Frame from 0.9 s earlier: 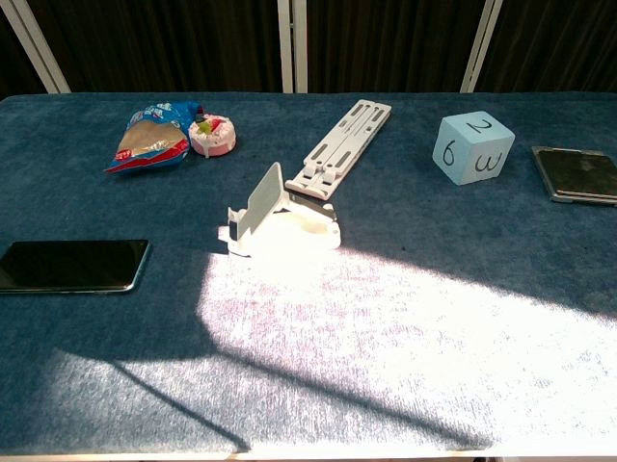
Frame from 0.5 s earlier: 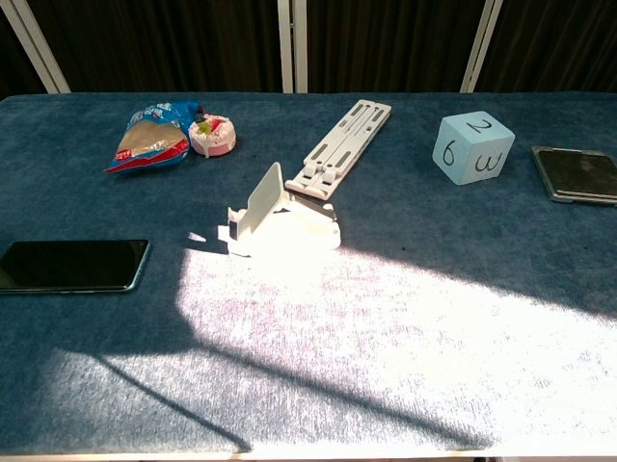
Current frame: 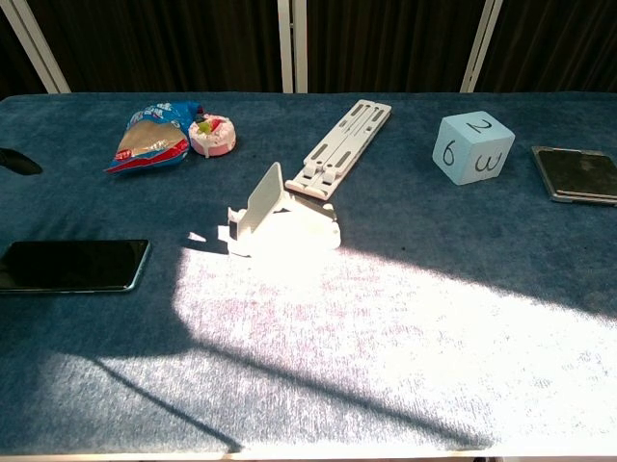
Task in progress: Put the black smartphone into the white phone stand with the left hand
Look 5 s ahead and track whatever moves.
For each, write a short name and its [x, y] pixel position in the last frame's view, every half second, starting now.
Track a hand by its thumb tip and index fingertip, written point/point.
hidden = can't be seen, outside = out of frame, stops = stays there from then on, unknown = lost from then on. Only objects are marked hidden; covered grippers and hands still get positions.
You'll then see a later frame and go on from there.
black smartphone: [69, 266] [69, 266] [69, 266] [65, 264] [68, 259] [82, 238] [124, 192] [208, 160] [258, 162] [272, 165] [274, 175]
left robot hand: [0, 269]/[41, 171] [50, 301]/[83, 220] [83, 306]/[115, 229] [91, 298]/[109, 234] [99, 287]/[110, 230] [108, 264]/[121, 207] [147, 212]/[157, 160] [231, 167]/[232, 122] [285, 166]/[279, 122] [301, 168]/[290, 124] [304, 179]/[293, 135]

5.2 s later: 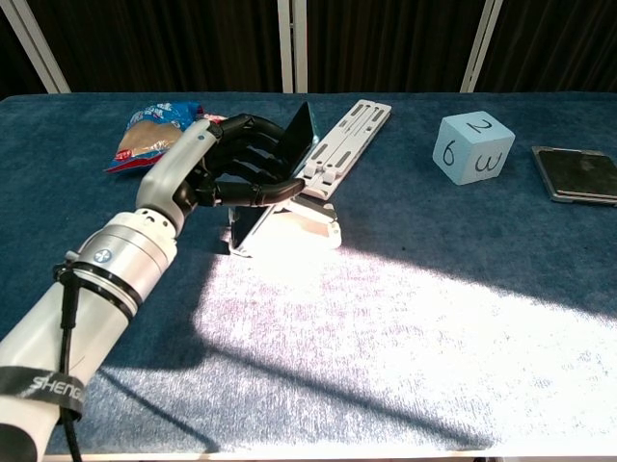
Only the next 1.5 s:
left robot hand: [305, 183]/[294, 139] [307, 201]/[273, 106] [238, 205]/[224, 96] outside

